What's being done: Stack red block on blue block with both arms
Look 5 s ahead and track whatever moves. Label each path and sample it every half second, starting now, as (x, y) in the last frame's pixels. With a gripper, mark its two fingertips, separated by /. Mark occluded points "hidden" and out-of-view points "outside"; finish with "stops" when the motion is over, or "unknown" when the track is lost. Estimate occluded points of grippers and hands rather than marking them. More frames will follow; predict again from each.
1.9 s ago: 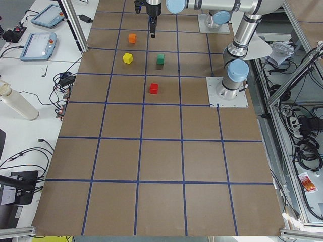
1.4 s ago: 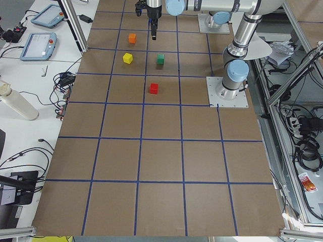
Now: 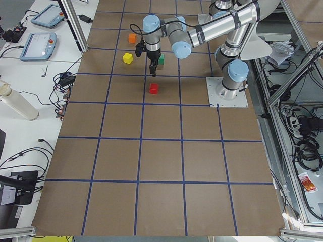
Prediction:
red block: (154, 89) (154, 89) (154, 89) (151, 86) (146, 81) (145, 66) (145, 49) (146, 41) (149, 43) stops
robot's left gripper: (154, 77)/(157, 66) (156, 88)/(159, 79) (155, 92)/(158, 82) (155, 92)/(157, 86) (149, 86)/(150, 80) (142, 58)/(143, 53) (144, 44)/(145, 39) (148, 44)/(149, 39) (151, 45)/(152, 40) (149, 43)/(150, 36) (142, 46)/(143, 38)

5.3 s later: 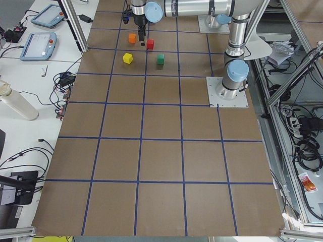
red block: (150, 44) (150, 44) (150, 44) (150, 44) (150, 44) (150, 44) (150, 44) (150, 44) (150, 34) (152, 23) (153, 15)
robot's left gripper: (143, 45)/(144, 37) (147, 43)/(148, 33) (150, 42)/(150, 32) (150, 42)/(151, 32) (152, 42)/(153, 32) (153, 43)/(153, 33) (151, 43)/(152, 32) stops
robot's right gripper: (155, 10)/(156, 3) (151, 29)/(152, 22) (151, 38)/(153, 30) (150, 43)/(153, 36) (149, 46)/(152, 39) (149, 46)/(152, 40) (149, 46)/(151, 40) (149, 47)/(151, 43) (150, 38)/(151, 34) (151, 22)/(151, 18) (154, 11)/(152, 7)

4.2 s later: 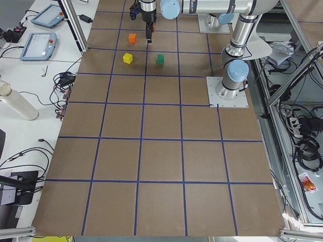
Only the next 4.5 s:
red block: (151, 27) (152, 20) (154, 12) hidden hidden hidden hidden hidden hidden hidden
robot's right gripper: (150, 31)/(151, 27) (152, 16)/(151, 12) (155, 11)/(153, 7) (154, 13)/(152, 9) (152, 14)/(150, 10) (152, 15)/(150, 11) (152, 15)/(150, 11) (151, 13)/(148, 7) (147, 6)/outside outside

